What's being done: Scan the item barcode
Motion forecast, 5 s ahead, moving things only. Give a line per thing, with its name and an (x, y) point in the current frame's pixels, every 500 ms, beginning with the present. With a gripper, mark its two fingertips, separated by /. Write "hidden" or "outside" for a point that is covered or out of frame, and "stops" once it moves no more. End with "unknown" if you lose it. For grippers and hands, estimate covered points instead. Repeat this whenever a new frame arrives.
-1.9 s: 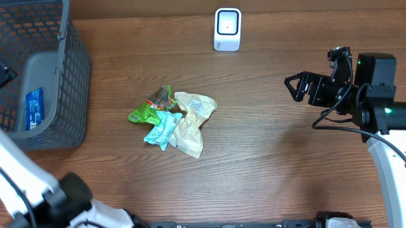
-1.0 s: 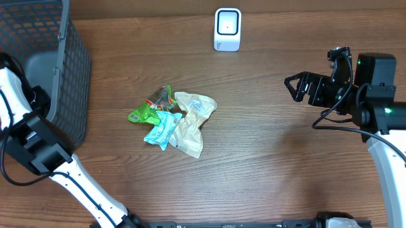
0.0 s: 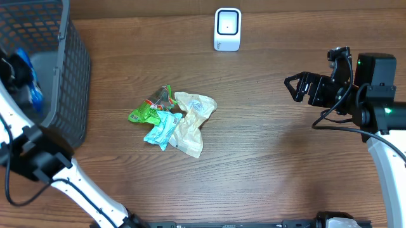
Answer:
blue Oreo pack: (30, 80) (54, 99) (65, 108) (65, 108) (65, 108) (63, 106) (51, 96) (66, 82) (127, 64) (173, 107) (179, 119)
robot's left gripper: (27, 77)/(27, 77) (48, 38)/(48, 38) (92, 38)/(106, 35) outside/(14, 47) (31, 100)/(47, 87) (65, 112)/(79, 101) (66, 102)/(67, 101) (6, 50)/(6, 50) (123, 45)/(124, 45) (189, 103)/(190, 103) (177, 107)/(192, 106)

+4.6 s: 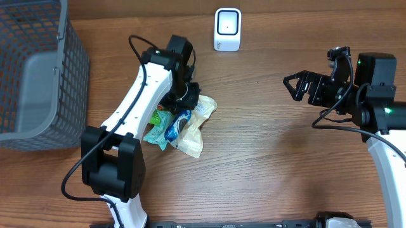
blue Oreo pack: (181, 118) (178, 119) (178, 119) (178, 119) (178, 119) (178, 119) (178, 119) (178, 119) (176, 120) (175, 126) (175, 129)
crumpled beige pouch: (192, 123) (193, 123) (193, 124) (193, 124) (193, 124) (193, 124) (193, 124) (193, 124) (195, 123) (198, 122) (201, 120)
robot's left gripper: (188, 107)/(188, 107) (177, 107)/(192, 106) (174, 56)/(191, 56) (152, 40)/(179, 41) (132, 43)/(175, 44) (152, 54)/(188, 56) (129, 49)/(164, 45) (106, 51)/(140, 43) stops
robot's right gripper: (284, 81)/(310, 85) (284, 81)/(310, 85) (283, 75)/(303, 80) (285, 78)/(303, 83) (265, 87)/(287, 91) (234, 94)/(259, 98) (200, 98)/(220, 102) (177, 120)/(197, 124) (171, 123)/(189, 125) (175, 127)/(185, 128) (172, 123)/(186, 124)

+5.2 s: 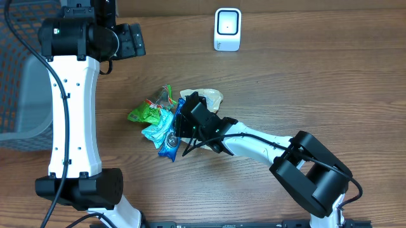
blue Oreo pack: (175, 130) (185, 128) (188, 116) (201, 110) (211, 101) (230, 111) (251, 126) (265, 125) (271, 121) (273, 117) (272, 117)
crumpled beige pouch: (202, 119) (210, 117) stops
robot's right gripper: (174, 124)/(187, 125) (189, 128)/(189, 128) (184, 106)/(184, 106) (200, 102)/(200, 102) (208, 95)/(208, 95) (235, 92)/(235, 92) (253, 120)/(253, 120) (270, 119)/(270, 119) (255, 115)/(271, 112) (269, 122)/(287, 119) (269, 133)/(286, 126)

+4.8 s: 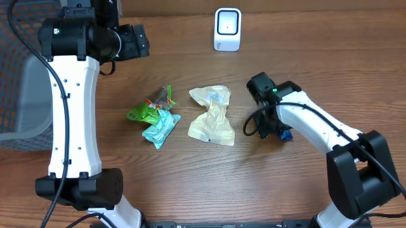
blue Oreo pack: (273, 117) (272, 117) (237, 111) (211, 97) (226, 92) (218, 68) (225, 66) (234, 75) (248, 99) (268, 97) (273, 104)
robot's right gripper: (267, 130)/(286, 124) (274, 132)/(284, 128) (242, 127)/(245, 126) (214, 112)/(216, 112) (228, 106)/(228, 107) (226, 93)/(225, 92) (229, 92)/(229, 92) (233, 90)/(232, 91) (246, 111)/(248, 112) (268, 113)/(271, 114) (271, 118)/(274, 118)

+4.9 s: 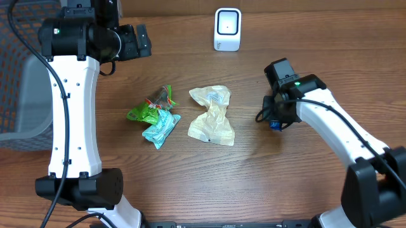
blue Oreo pack: (274, 103) (267, 106) (262, 106) (258, 106) (258, 98) (252, 61) (246, 24) (240, 10) (233, 9) (241, 13) (264, 28)
robot's right gripper: (274, 116)/(276, 117) (267, 115)/(272, 116) (255, 110)/(268, 112) (252, 110)/(264, 112) (255, 111)/(266, 111) (259, 101)/(260, 101) (252, 19)/(253, 19) (234, 25)/(235, 24) (234, 23)/(235, 23) (233, 19)/(234, 19) (264, 30)/(265, 30)

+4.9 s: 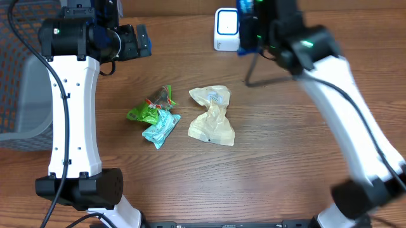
blue Oreo pack: (249, 19) (325, 65) (362, 85) (341, 125) stops
robot's right gripper: (251, 25)/(253, 25) (321, 78)/(323, 79) (360, 88)/(362, 89) (344, 109)/(356, 118) (342, 94)/(359, 106) (342, 125)/(376, 143) (350, 114)/(384, 131) (330, 93)/(364, 99) (307, 89)/(335, 81) (306, 91)/(335, 81) (294, 94)/(331, 83)

